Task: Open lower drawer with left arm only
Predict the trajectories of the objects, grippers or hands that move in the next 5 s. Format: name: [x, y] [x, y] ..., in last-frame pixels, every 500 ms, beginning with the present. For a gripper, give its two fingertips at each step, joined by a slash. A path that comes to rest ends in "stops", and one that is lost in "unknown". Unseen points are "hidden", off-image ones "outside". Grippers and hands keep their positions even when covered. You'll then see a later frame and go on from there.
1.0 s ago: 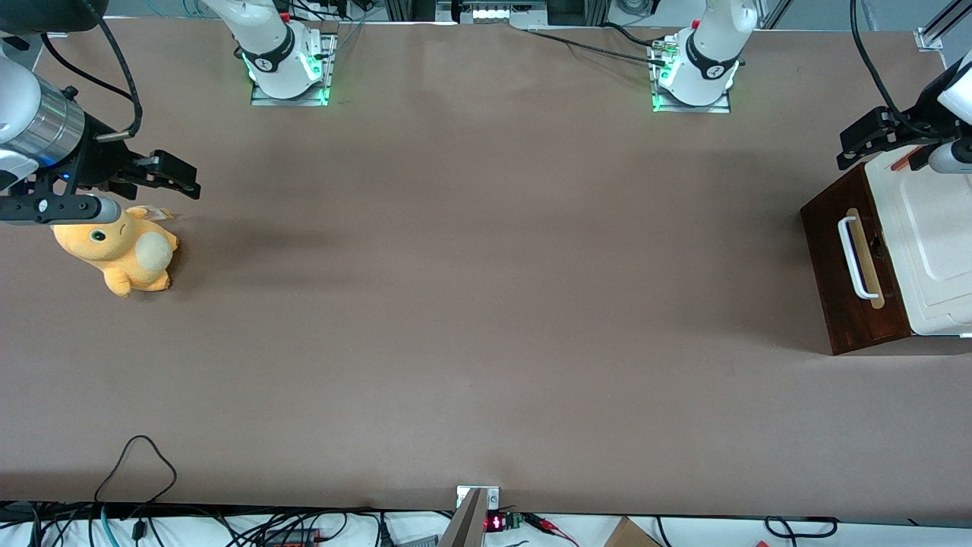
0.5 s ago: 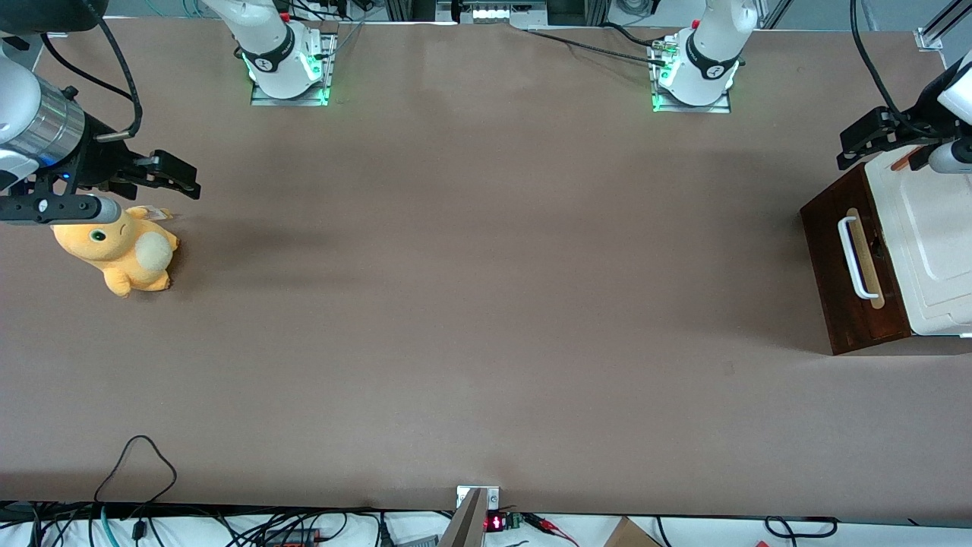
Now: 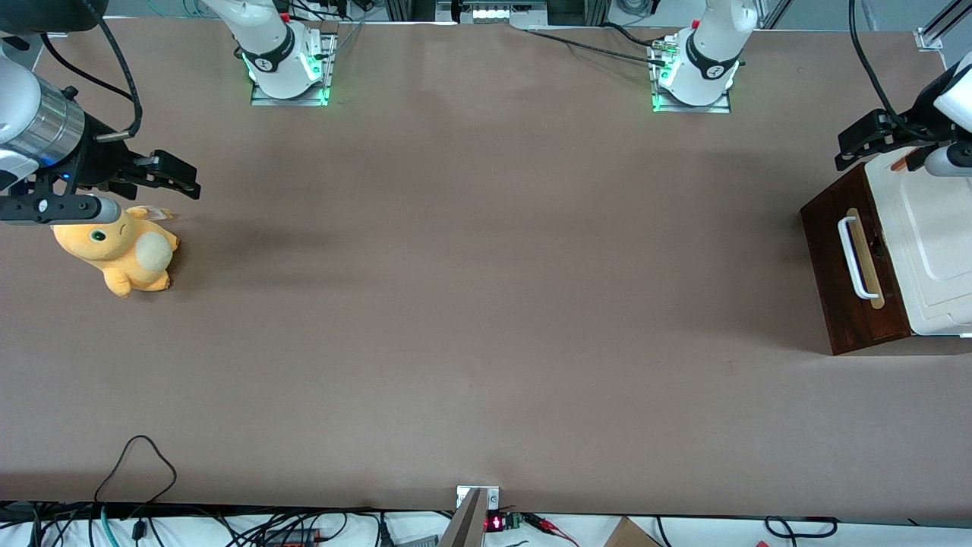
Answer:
gripper: [840, 164]/[907, 164] [826, 188]/[889, 189] [803, 237]/[857, 236] [825, 234]/[881, 226] [822, 246]/[868, 239] [828, 250]/[870, 244] [835, 239]/[868, 229] [833, 242]/[858, 233] [842, 248]/[867, 239] [850, 246]/[869, 239] [856, 245]/[868, 241]

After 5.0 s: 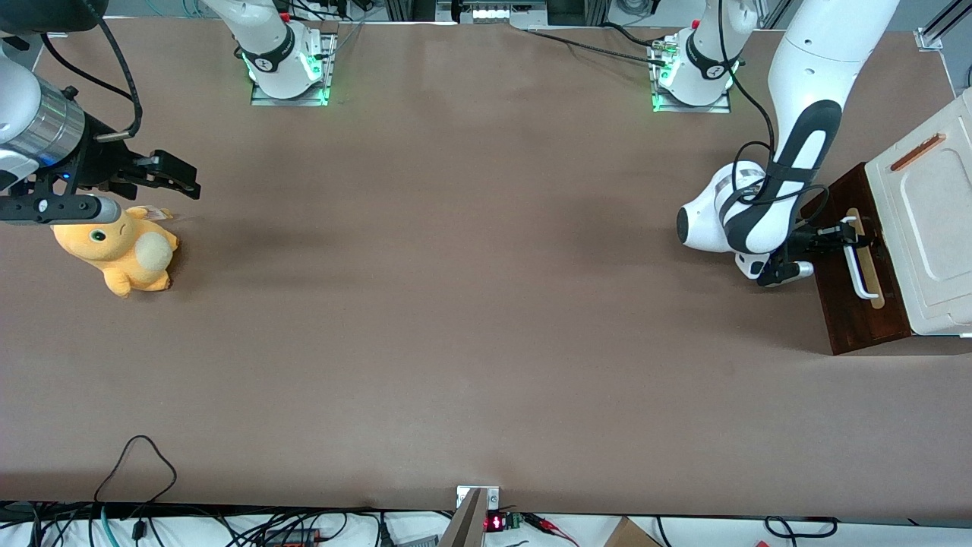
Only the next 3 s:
wooden drawer with white handle: [910, 260] [909, 260] [899, 260] [859, 260] [840, 260] stops
gripper: [856, 245]/[868, 241] [858, 246]/[865, 243] [850, 247]/[857, 245] [800, 251]/[807, 249] [785, 253]/[792, 250] [748, 258]/[779, 251] [738, 238]/[793, 225]

